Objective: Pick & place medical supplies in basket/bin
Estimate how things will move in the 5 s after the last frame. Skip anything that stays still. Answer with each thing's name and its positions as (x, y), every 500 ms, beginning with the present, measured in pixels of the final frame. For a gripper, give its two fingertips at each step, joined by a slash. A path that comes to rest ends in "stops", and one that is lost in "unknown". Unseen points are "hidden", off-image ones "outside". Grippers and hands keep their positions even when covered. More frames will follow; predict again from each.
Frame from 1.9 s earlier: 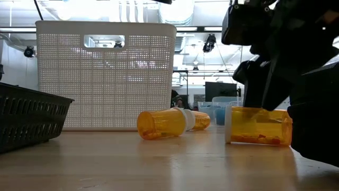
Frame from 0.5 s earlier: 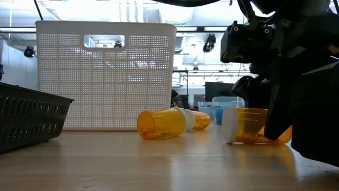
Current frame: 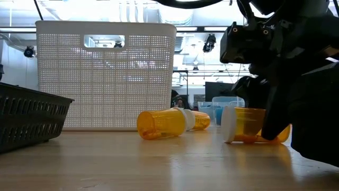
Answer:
amber pill bottle with white cap: (256, 125) (257, 125) (257, 125) (254, 121) (252, 108) (249, 55) hidden hidden hidden hidden (103, 3)
robot's right gripper: (264, 138)/(248, 138) (262, 137)/(249, 138) (262, 137)/(249, 138) (261, 137)/(249, 137) (255, 127)/(243, 129) (255, 65)/(242, 77) outside/(226, 12) outside outside outside outside

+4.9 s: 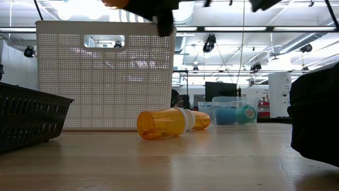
amber pill bottle with white cap: (110, 0) (77, 13) (44, 25) (12, 38) (11, 58) (11, 64) (12, 68) (12, 78) (9, 97) (7, 108) (7, 108)
robot's right gripper: outside outside/(55, 5) outside/(32, 23) outside/(19, 54) outside/(14, 72) outside/(14, 77) outside/(16, 79) outside/(18, 80) stops

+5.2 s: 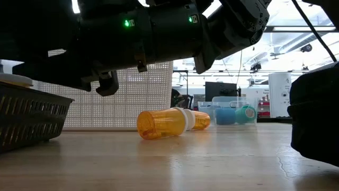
robot's right gripper: outside/(17, 69) outside/(18, 43) outside/(25, 2) outside outside outside outside (231, 24)/(229, 28) (241, 59)/(236, 63) (227, 85)/(218, 87) (208, 98)/(199, 97)

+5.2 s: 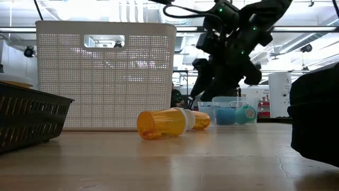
amber pill bottle with dark contents: (194, 120) (194, 120) (194, 120) (195, 120) (195, 120) (200, 95) (206, 62) (215, 14) (183, 28) (152, 43) (123, 46)
robot's right gripper: (200, 99)/(192, 96) (194, 112)/(185, 108) (197, 116)/(187, 111) (193, 125)/(184, 120) (192, 125)/(185, 121) (190, 107)/(184, 104) (201, 57)/(195, 61) (211, 7)/(203, 19) outside/(174, 1) (143, 13)/(146, 32) (104, 44)/(112, 61)

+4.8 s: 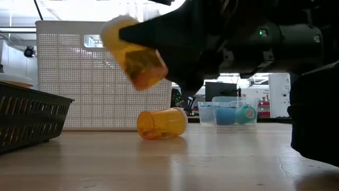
amber pill bottle with dark contents: (133, 52) (107, 38) (93, 46) (99, 63) (112, 71) (113, 91) (113, 107) (115, 114) (117, 124) stops
amber pill bottle with white cap: (162, 124) (162, 124) (162, 124) (162, 124) (162, 124) (151, 124) (145, 124) stops
robot's right gripper: (122, 39)/(126, 57) (90, 17)/(100, 36) (72, 37)/(85, 52) (83, 48)/(95, 60) (99, 64)/(109, 75) (101, 77)/(110, 88) (98, 101)/(108, 108) (98, 108)/(109, 113) (97, 111)/(110, 117) (94, 81)/(106, 92) (134, 22)/(138, 42)

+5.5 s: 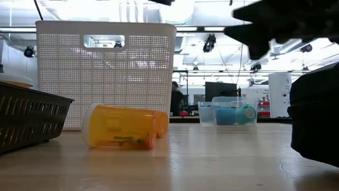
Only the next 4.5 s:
robot's left gripper: (172, 5)/(175, 2) (172, 5)/(175, 2) (172, 5)/(175, 2) (172, 5)/(175, 2) (172, 5)/(175, 2) (171, 7)/(174, 2) outside outside outside outside
robot's right gripper: (226, 18)/(219, 33) (268, 45)/(258, 55) (284, 57)/(272, 64) (284, 52)/(273, 56) (287, 51)/(274, 55) stops

